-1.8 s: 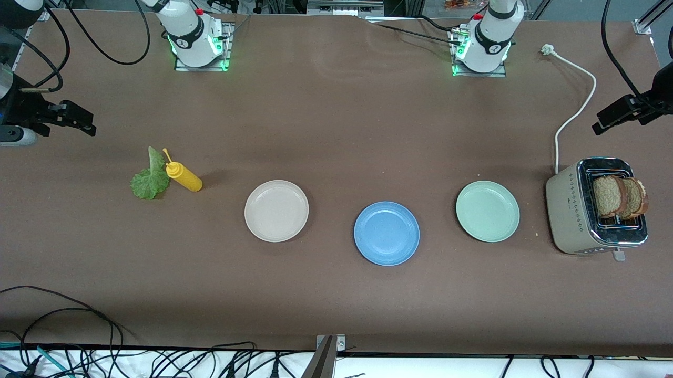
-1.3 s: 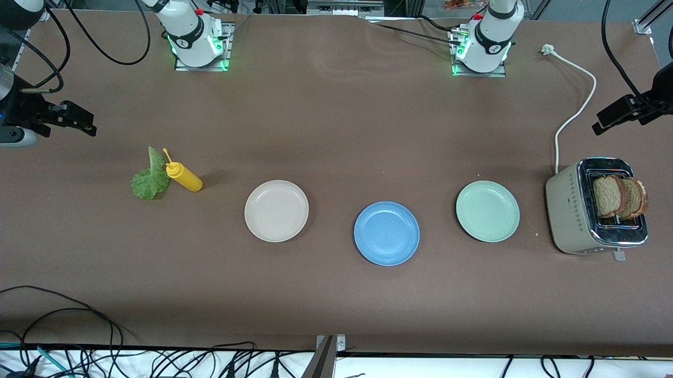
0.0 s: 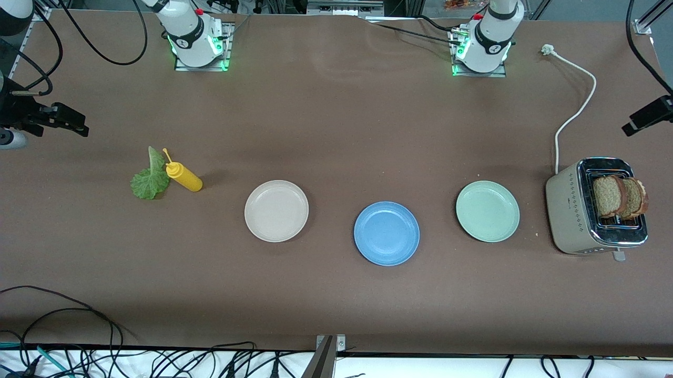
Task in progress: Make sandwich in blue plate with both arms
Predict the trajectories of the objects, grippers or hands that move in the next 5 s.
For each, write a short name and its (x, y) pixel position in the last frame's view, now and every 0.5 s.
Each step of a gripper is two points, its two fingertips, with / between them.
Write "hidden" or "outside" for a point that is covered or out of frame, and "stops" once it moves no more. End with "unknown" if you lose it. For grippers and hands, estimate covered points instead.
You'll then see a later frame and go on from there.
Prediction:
robot's left gripper: (625, 131)/(665, 119) (650, 130)/outside (644, 144)/outside (624, 162)/(661, 155) (618, 170)/(653, 166) (604, 182)/(638, 179) (595, 188)/(627, 186) (598, 188)/(628, 186) (598, 188)/(621, 187) (605, 187)/(612, 187) (608, 189)/(612, 188)

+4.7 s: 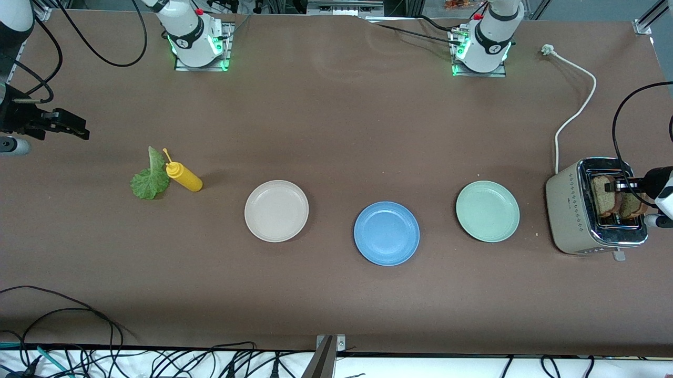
bread slice: (598, 197) (604, 200) (618, 193) (603, 190) (588, 188) (549, 194) (493, 204) (438, 208) (399, 210) (382, 213) (379, 216)
robot's left gripper: (606, 187)/(611, 187) (612, 191)/(615, 191) (640, 176)/(644, 176) (639, 164)/(643, 165) (617, 167)/(620, 168) (569, 179)/(572, 180) (506, 190)/(509, 191) (446, 195)/(448, 196) (407, 199)/(408, 199) (390, 201)/(392, 201) (391, 204)/(393, 204)
robot's right gripper: (45, 136)/(85, 136) (45, 136)/(85, 136) (45, 136)/(86, 136) (45, 137)/(86, 136) (46, 137)/(86, 137) (45, 137)/(86, 137) (46, 137)/(86, 137) (46, 138)/(86, 137) (46, 138)/(86, 137) (56, 143)/(95, 142) (80, 150)/(115, 149)

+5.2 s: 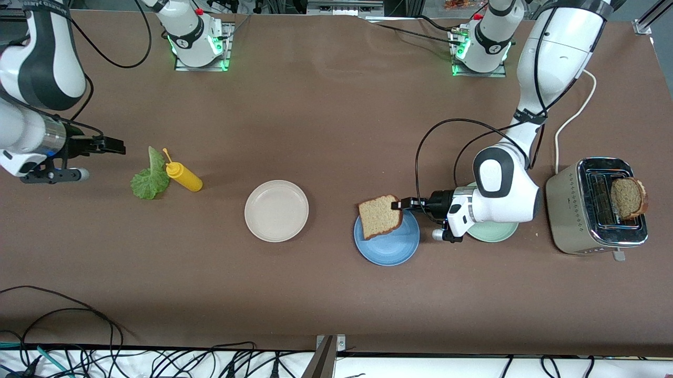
bread slice: (379, 217) (379, 222) (381, 224) (389, 229) stops
green lettuce leaf: (150, 177) (150, 177) (150, 177) (150, 177) (150, 177) (150, 179) (147, 182) (131, 184) (105, 182) (105, 189) (152, 188)
robot's left gripper: (391, 205)/(393, 206) (393, 211)/(395, 212) (396, 214)/(398, 215) (403, 217)/(404, 218) (403, 217)/(404, 218) (399, 217)/(401, 218) (398, 216)/(401, 218) (403, 220)/(416, 225) (429, 230)/(444, 238) (474, 223)/(500, 233) (529, 190)/(562, 198)
robot's right gripper: (89, 152)/(122, 151) (106, 149)/(137, 147) (122, 155)/(151, 154) (131, 164)/(158, 161) (137, 163)/(163, 160) (146, 161)/(158, 160) (150, 162)/(151, 162) (135, 163)/(136, 163) (110, 156)/(111, 156) (109, 161)/(111, 160) (158, 159)/(159, 158)

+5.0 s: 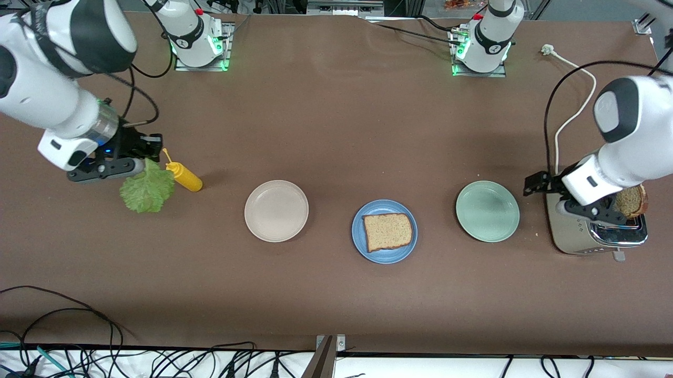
green lettuce leaf: (147, 188) (210, 193) (275, 197) (326, 203) (358, 208) (376, 215) (383, 224) (381, 228) (382, 232) stops
robot's left gripper: (525, 193)/(558, 201) (563, 143)/(602, 148) (570, 114)/(611, 112) (569, 121)/(611, 118) (568, 127)/(609, 125) (568, 130)/(609, 127) (580, 130)/(623, 128) (597, 125)/(641, 121) stops
robot's right gripper: (154, 159)/(155, 159) (213, 165)/(214, 165) (280, 178)/(281, 177) (327, 184)/(328, 184) (362, 189)/(363, 188) (370, 204)/(371, 203) (374, 217)/(375, 216) (371, 217)/(372, 216) (370, 218)/(371, 217) (368, 222)/(375, 214) (362, 225)/(380, 206)

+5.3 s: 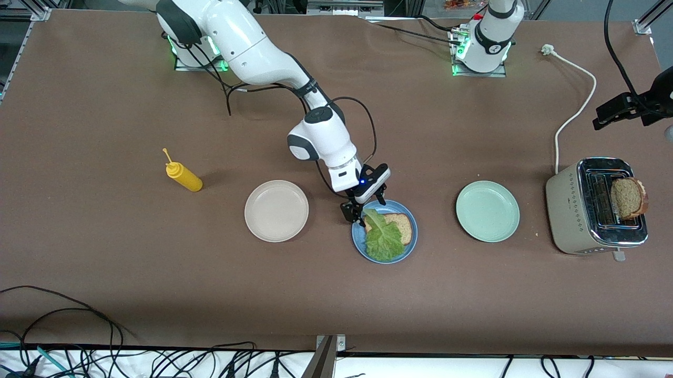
robot's right gripper: (364, 226)/(383, 205) (347, 218)/(369, 198) (290, 190)/(318, 172) (216, 170)/(252, 158) (137, 152)/(179, 146) (75, 165)/(118, 154) (76, 169)/(113, 156) (82, 170)/(117, 155) (82, 171)/(117, 156) (81, 172)/(116, 157) (73, 170)/(108, 156)

